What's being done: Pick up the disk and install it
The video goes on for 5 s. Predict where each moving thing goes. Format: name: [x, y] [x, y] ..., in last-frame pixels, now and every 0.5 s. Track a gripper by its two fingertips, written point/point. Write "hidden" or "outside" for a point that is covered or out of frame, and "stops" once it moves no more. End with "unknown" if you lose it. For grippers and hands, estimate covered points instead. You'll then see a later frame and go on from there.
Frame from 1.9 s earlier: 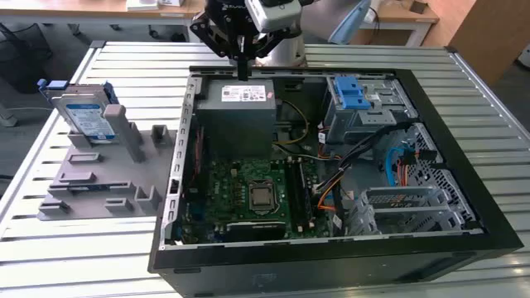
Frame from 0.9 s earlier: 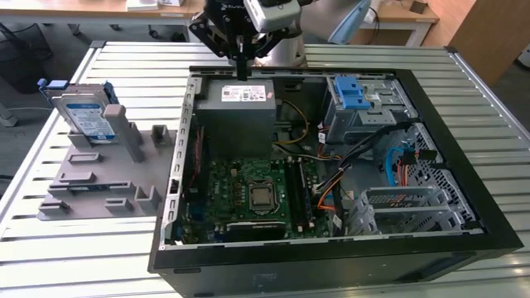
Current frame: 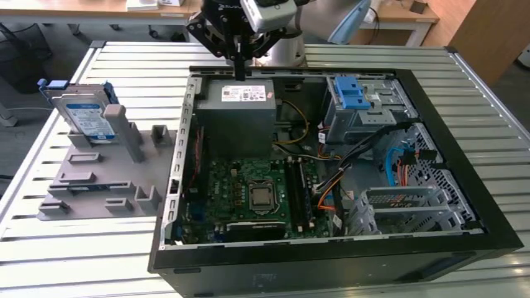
gripper: [241, 78]/[241, 78] [240, 78]/[240, 78] [239, 78]/[239, 78] [238, 78]/[238, 78] [238, 78]/[237, 78] [237, 78]/[236, 78] [235, 79]/[235, 79] [234, 79]/[233, 79] [231, 79]/[231, 79] [228, 79]/[227, 79] [223, 79]/[223, 79]

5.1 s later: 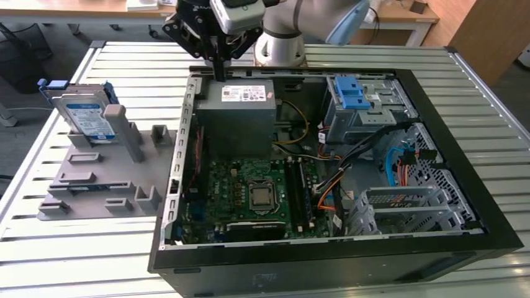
gripper: [222, 79]/[221, 79] [216, 79]/[216, 79] [210, 79]/[210, 79] [208, 78]/[207, 78] [207, 78]/[207, 78] [202, 78]/[201, 78] [195, 78]/[194, 78] [188, 77]/[188, 77] [184, 77]/[183, 77] stops

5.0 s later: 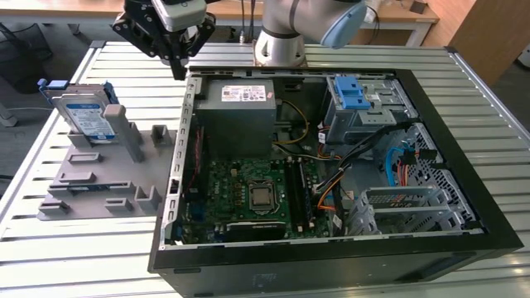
gripper: [181, 77]/[181, 77] [180, 77]/[179, 77] [177, 77]/[176, 77] [173, 76]/[173, 76] [170, 75]/[170, 75] [166, 75]/[166, 75] [163, 75]/[162, 75] [158, 74]/[158, 75] [152, 74]/[152, 74] [148, 75]/[147, 75] [145, 75]/[144, 75]

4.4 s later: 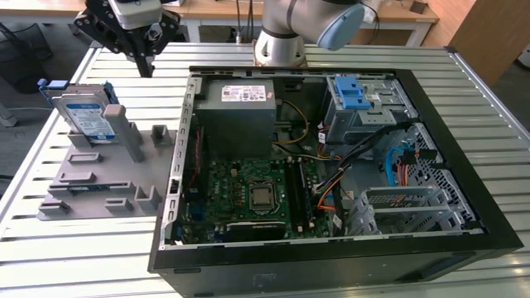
gripper: [148, 74]/[148, 74] [145, 75]/[145, 75] [143, 75]/[142, 75] [141, 75]/[140, 75] [137, 75]/[137, 75] [135, 75]/[135, 75] [133, 75]/[133, 75] [130, 75]/[130, 75] [128, 75]/[128, 75] [125, 76]/[125, 76] [122, 76]/[122, 76]

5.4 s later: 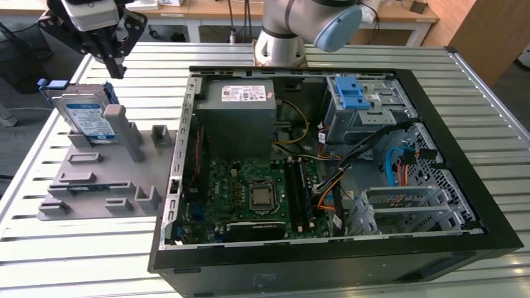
gripper: [119, 76]/[119, 76] [116, 76]/[116, 76] [114, 76]/[113, 76] [111, 76]/[110, 76] [107, 76]/[107, 76] [103, 76]/[103, 76] [99, 75]/[98, 75] [94, 75]/[94, 75] [90, 75]/[89, 75] [85, 74]/[84, 74] [79, 73]/[79, 73]

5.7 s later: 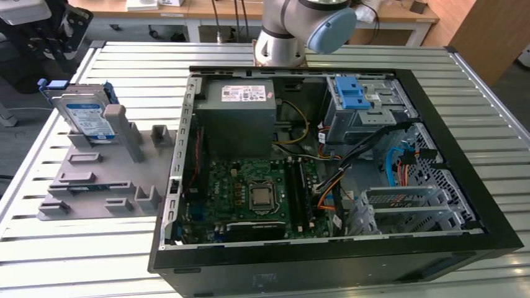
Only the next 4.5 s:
gripper: [72, 71]/[72, 71] [72, 71]/[72, 71] [72, 71]/[71, 71] [68, 71]/[68, 71] [66, 70]/[66, 70] [64, 69]/[64, 69] [61, 68]/[61, 68] [56, 68]/[56, 68] [52, 69]/[52, 69] [51, 70]/[50, 70]

